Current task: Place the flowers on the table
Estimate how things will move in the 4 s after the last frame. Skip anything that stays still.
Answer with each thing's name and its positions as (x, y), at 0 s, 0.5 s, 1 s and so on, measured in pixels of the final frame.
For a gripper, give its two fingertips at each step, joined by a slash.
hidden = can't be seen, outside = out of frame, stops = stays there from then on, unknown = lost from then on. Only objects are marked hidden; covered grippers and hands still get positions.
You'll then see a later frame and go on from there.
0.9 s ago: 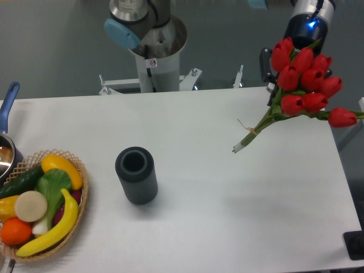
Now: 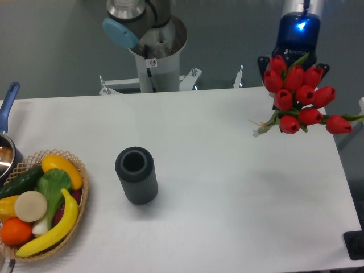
red tulip bouquet: (297, 101) (284, 119) (262, 144) (247, 166) (238, 179) (228, 192) stops
gripper: (292, 112)/(273, 109) (285, 117)/(268, 116) (271, 131)/(256, 129) (257, 155)/(244, 151) (248, 178)/(237, 173) (249, 185)/(228, 174) (261, 178)/(232, 168) (279, 151)/(244, 142) (288, 120)/(255, 106)

